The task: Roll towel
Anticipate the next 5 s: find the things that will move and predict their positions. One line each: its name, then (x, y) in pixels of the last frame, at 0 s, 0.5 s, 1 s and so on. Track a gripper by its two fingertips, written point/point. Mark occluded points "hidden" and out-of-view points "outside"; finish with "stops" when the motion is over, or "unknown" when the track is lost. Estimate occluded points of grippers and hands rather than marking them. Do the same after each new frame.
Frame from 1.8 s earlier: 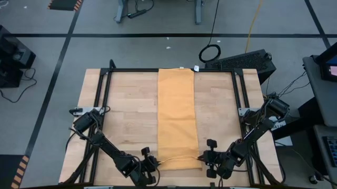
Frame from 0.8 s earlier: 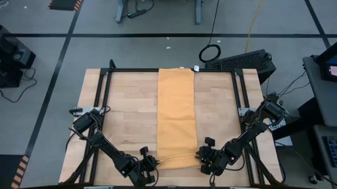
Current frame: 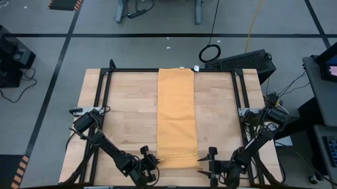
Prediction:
orange towel: (176, 119) (176, 119) (176, 119) (176, 119) (176, 119) (177, 120) (179, 121) (179, 125) (180, 130) (180, 128) (180, 127)
robot's left gripper: (160, 160)/(160, 161) (160, 160)/(161, 161) (157, 156)/(159, 166) (161, 168)/(160, 177) (160, 161)/(160, 169) (159, 164)/(159, 165) (161, 167)/(161, 167) (160, 165)/(160, 165) (161, 177)/(161, 178) (162, 166)/(162, 167) (162, 164)/(162, 164)
robot's right gripper: (197, 170)/(197, 161) (193, 168)/(193, 159) (192, 167)/(193, 158) (192, 167)/(193, 159) (192, 168)/(193, 159) (193, 165)/(193, 164) (193, 168)/(193, 168) (194, 166)/(194, 166) (196, 178)/(195, 177) (196, 174)/(196, 174) (197, 175)/(196, 171)

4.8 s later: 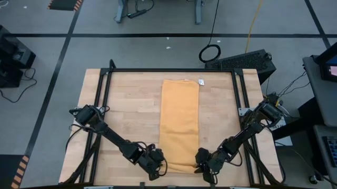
robot's right gripper: (195, 173)/(195, 172) (202, 175)/(200, 167) (201, 176)/(200, 165) (198, 175)/(197, 164) (196, 168)/(196, 167) (195, 167)/(195, 166) (195, 167)/(195, 167) (196, 167)/(196, 167) (196, 165)/(197, 164) (197, 165)/(197, 160) (194, 166)/(194, 166)

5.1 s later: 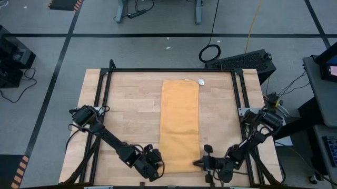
robot's left gripper: (162, 162)/(162, 165) (161, 161)/(161, 170) (161, 167)/(161, 178) (162, 161)/(162, 174) (161, 161)/(161, 174) (161, 162)/(161, 172) stops
robot's right gripper: (193, 164)/(193, 164) (193, 164)/(193, 164) (193, 164)/(193, 164) (193, 164)/(193, 164) (193, 164)/(193, 163) (194, 165)/(194, 165) (200, 176)/(198, 167) (197, 177)/(195, 163) (197, 177)/(195, 169) (197, 175)/(196, 168) (197, 172)/(197, 165)

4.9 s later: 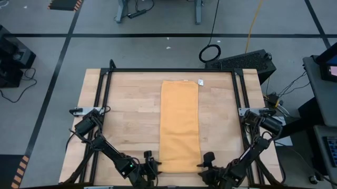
orange towel: (180, 127) (180, 127) (179, 127) (179, 127) (179, 127) (180, 127) (180, 126) (180, 125) (179, 124) (178, 122) (177, 120)
robot's left gripper: (161, 163)/(161, 171) (161, 163)/(162, 171) (157, 168)/(157, 177) (162, 168)/(162, 176) (163, 170)/(163, 170) (163, 168)/(163, 168) (163, 168)/(163, 168) (163, 157)/(163, 157) (163, 157)/(163, 157) (161, 156)/(161, 156) (162, 153)/(162, 153)
robot's right gripper: (198, 173)/(197, 166) (197, 170)/(197, 169) (197, 169)/(197, 169) (197, 169)/(197, 169) (197, 169)/(197, 169) (199, 168)/(199, 167) (200, 167)/(199, 167) (200, 164)/(200, 164) (199, 160)/(199, 160) (198, 158)/(197, 155) (199, 153)/(197, 147)

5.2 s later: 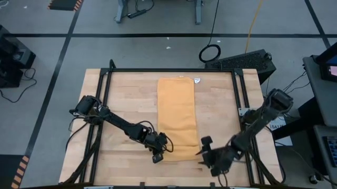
robot's left gripper: (163, 152)/(163, 152) (163, 152)/(163, 152) (163, 152)/(163, 152) (162, 152)/(162, 152) (163, 152)/(163, 152) (163, 152)/(163, 152) (163, 151)/(163, 152) (164, 150)/(165, 151) (166, 154)/(164, 161) (165, 156)/(165, 166) (166, 151)/(166, 158)
robot's right gripper: (198, 162)/(196, 154) (195, 162)/(193, 154) (194, 163)/(193, 154) (194, 163)/(193, 155) (192, 159)/(192, 150) (192, 163)/(191, 153) (194, 159)/(193, 150) (193, 156)/(193, 151) (193, 153)/(193, 152) stops

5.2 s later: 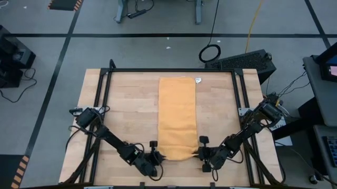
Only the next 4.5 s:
orange towel: (177, 119) (174, 126) (173, 132) (173, 135) (173, 135) (172, 134) stops
robot's left gripper: (166, 157)/(166, 158) (165, 171)/(165, 171) (163, 167)/(163, 167) (161, 177)/(161, 177) (161, 169)/(161, 169) (161, 169)/(161, 169) (161, 168)/(161, 168) (162, 167)/(162, 167) (164, 165)/(164, 167) (166, 155)/(165, 163)
robot's right gripper: (192, 156)/(192, 155) (193, 168)/(193, 167) (192, 164)/(192, 163) (193, 173)/(193, 172) (192, 166)/(192, 165) (196, 168)/(194, 162) (201, 165)/(198, 154) (192, 171)/(190, 160) stops

